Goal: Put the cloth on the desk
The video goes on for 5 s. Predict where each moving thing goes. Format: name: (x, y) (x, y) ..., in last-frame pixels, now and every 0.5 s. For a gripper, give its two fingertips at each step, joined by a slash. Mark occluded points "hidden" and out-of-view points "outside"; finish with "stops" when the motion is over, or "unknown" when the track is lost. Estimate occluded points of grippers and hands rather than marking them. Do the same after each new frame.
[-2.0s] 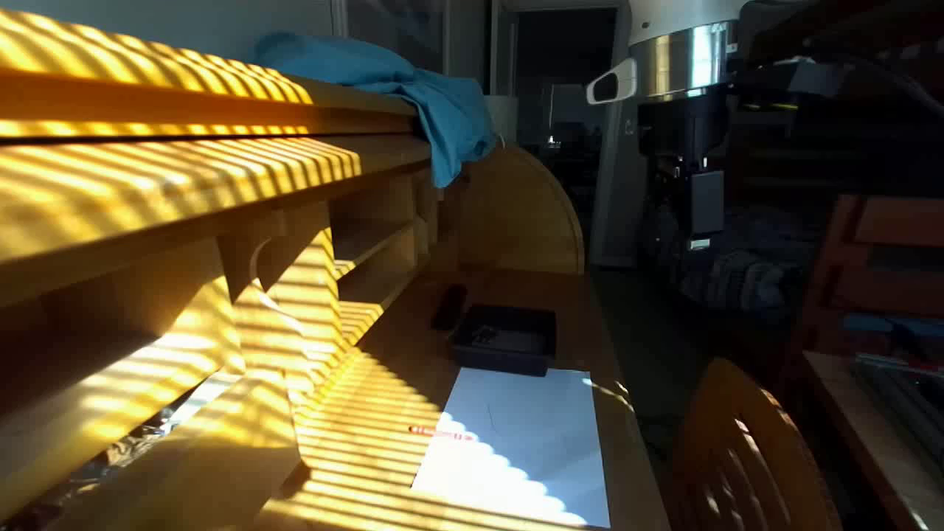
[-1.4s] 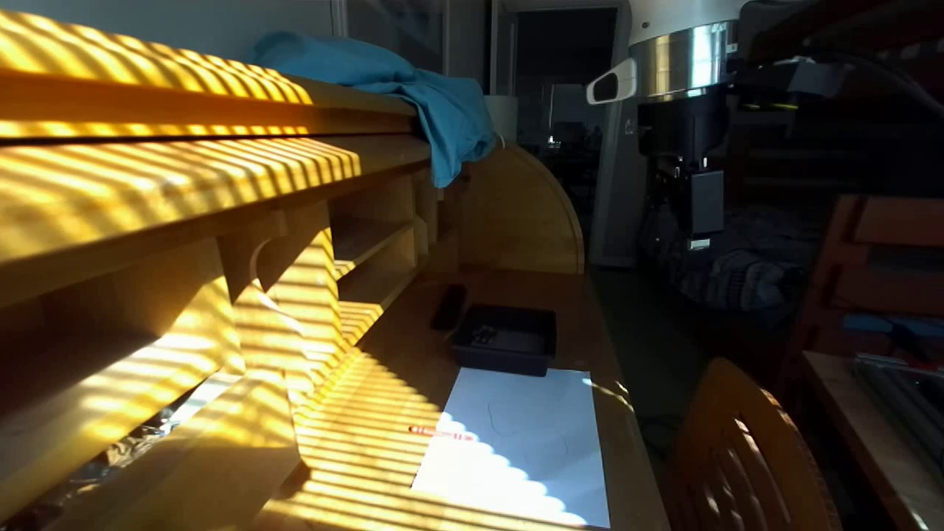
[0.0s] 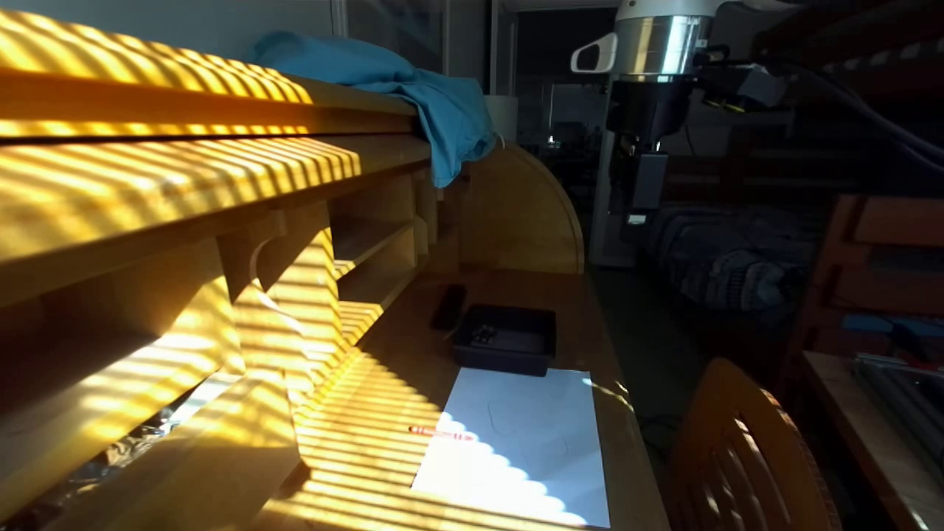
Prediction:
gripper: (615, 214)/(626, 240) (583, 182)/(583, 206) (579, 174)/(576, 197) (552, 148)/(540, 164) (519, 144)/(507, 158) (501, 141)/(488, 154) (486, 126)/(472, 138) (476, 144)/(470, 149) (480, 157)/(480, 158) (484, 140)/(480, 144) (493, 108)/(483, 124)

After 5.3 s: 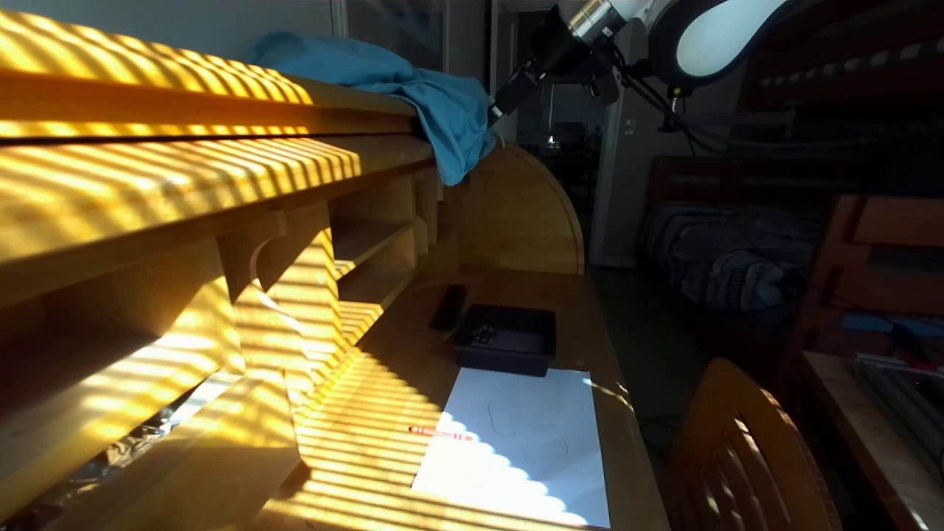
blue cloth: (406, 91) (405, 92) (405, 93) (405, 94) (415, 107) (432, 130) (441, 143) (451, 157) (489, 295) (500, 334) (498, 355)
gripper: (497, 102)/(484, 123) (489, 106)/(476, 126) (474, 120)/(464, 138) (463, 134)/(459, 140) (467, 163)/(467, 163) (497, 208)/(496, 208) (516, 211)/(516, 211) (528, 213)/(528, 213) (531, 231)/(532, 231) (521, 243)/(522, 244) (511, 253)/(512, 253)

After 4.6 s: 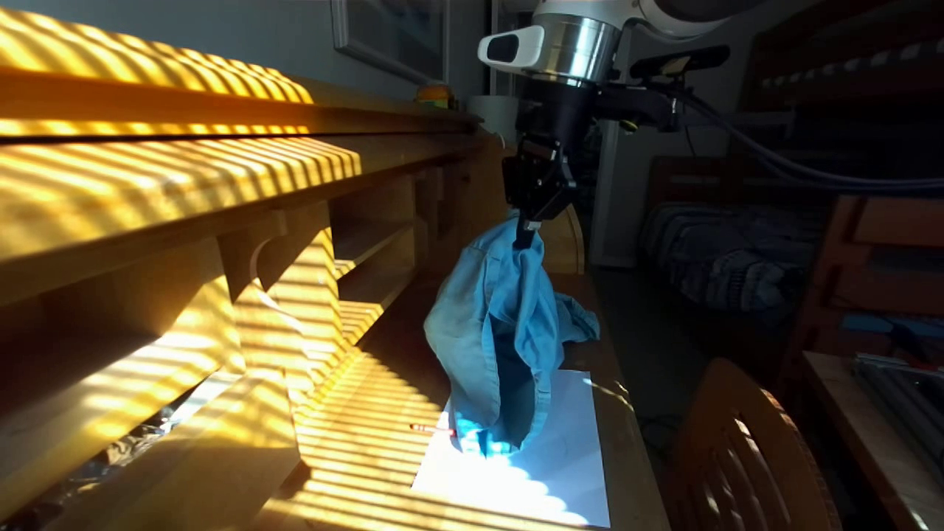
blue cloth: (501, 338) (497, 359) (493, 381) (490, 395) (490, 395) (490, 395) (490, 395) (490, 395) (489, 392) stops
gripper: (519, 245)/(520, 246) (511, 257)/(512, 258) (508, 249)/(524, 264) (515, 251)/(532, 277) (518, 275)/(515, 297) (526, 298)/(505, 313) (510, 311)/(496, 317) (495, 310)/(495, 311) (480, 281)/(480, 281) (477, 246)/(477, 246) (475, 239)/(475, 240)

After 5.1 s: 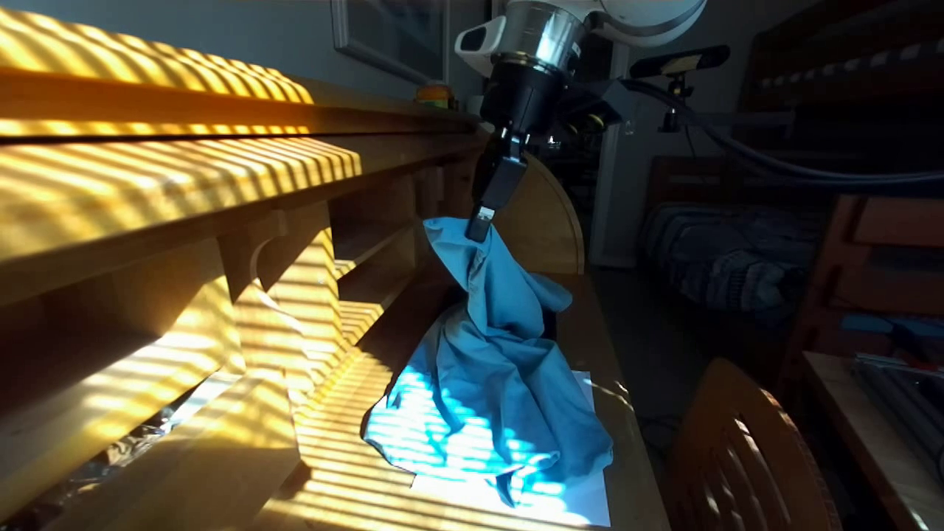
blue cloth: (488, 385) (487, 391) (488, 407) (488, 407) (488, 407) (488, 407) (488, 409) (484, 411) (478, 409) (472, 414) (469, 421)
gripper: (474, 239)/(475, 240) (486, 264)/(487, 264) (490, 283)/(504, 289) (513, 267)/(518, 280) (512, 288)/(519, 310) (501, 313)/(510, 331) (502, 335)/(504, 339) (491, 326)/(491, 326) (485, 296)/(486, 297) (477, 305)/(478, 305) (475, 335)/(476, 335)

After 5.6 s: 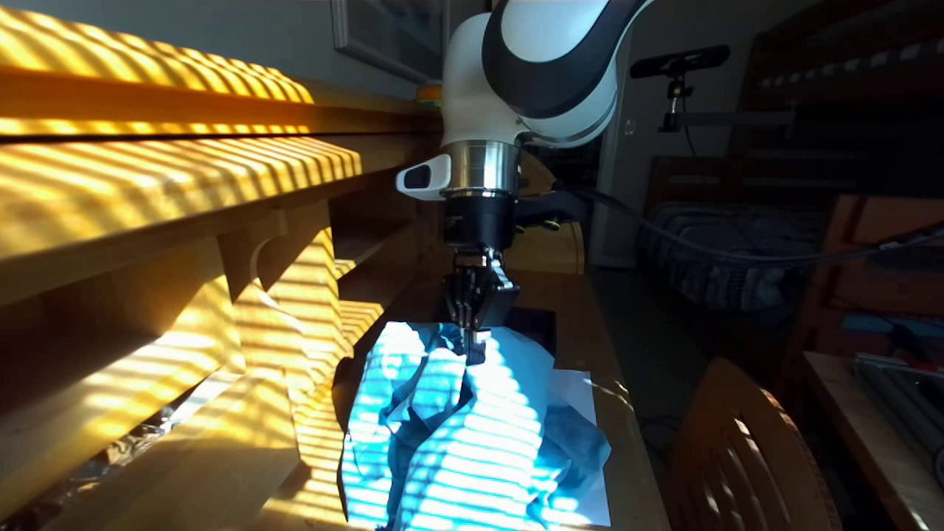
blue cloth: (465, 431) (465, 432) (465, 433) (465, 434) (465, 434) (465, 434) (465, 434) (465, 434) (472, 434) (509, 434) (528, 429)
black plastic tray: (504, 339) (504, 339) (504, 339) (504, 339) (504, 339) (504, 339) (504, 339) (504, 339) (508, 339) (516, 333) (518, 324)
white sheet of paper: (516, 442) (516, 442) (516, 442) (516, 442) (516, 442) (516, 442) (516, 442) (516, 442) (522, 441) (549, 437) (561, 424)
gripper: (476, 363)/(476, 363) (466, 377)/(466, 377) (459, 346)/(464, 367) (487, 302)/(473, 334) (521, 296)/(497, 321) (545, 303)/(516, 322) (559, 318)/(520, 328) (570, 331)/(528, 341) (576, 344)/(546, 351) (564, 342)/(558, 343) (564, 333)/(561, 333)

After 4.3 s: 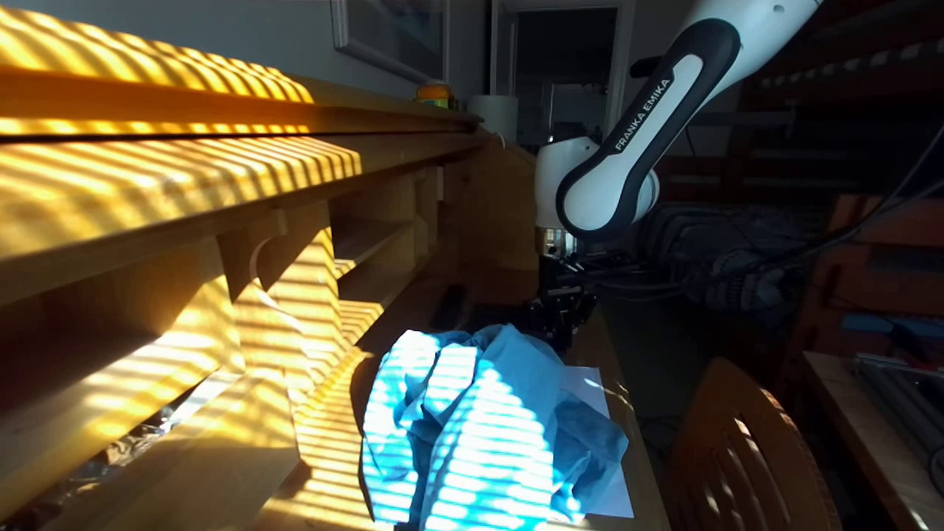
blue cloth: (485, 434) (530, 432) (524, 422) stops
black plastic tray: (513, 338) (518, 326) (516, 320) (515, 313) (518, 308) (524, 308) (528, 310) stops
white sheet of paper: (533, 440) (564, 429) (556, 414) (552, 406) stops
gripper: (568, 345)/(554, 348) (563, 334)/(560, 334) (565, 330)/(562, 331) (558, 319)/(554, 319) (558, 316)/(555, 315) (564, 313)/(561, 313) (569, 315)/(565, 314) (577, 308)/(551, 305) (565, 287)/(523, 283) (559, 269)/(520, 273) (550, 254)/(525, 263)

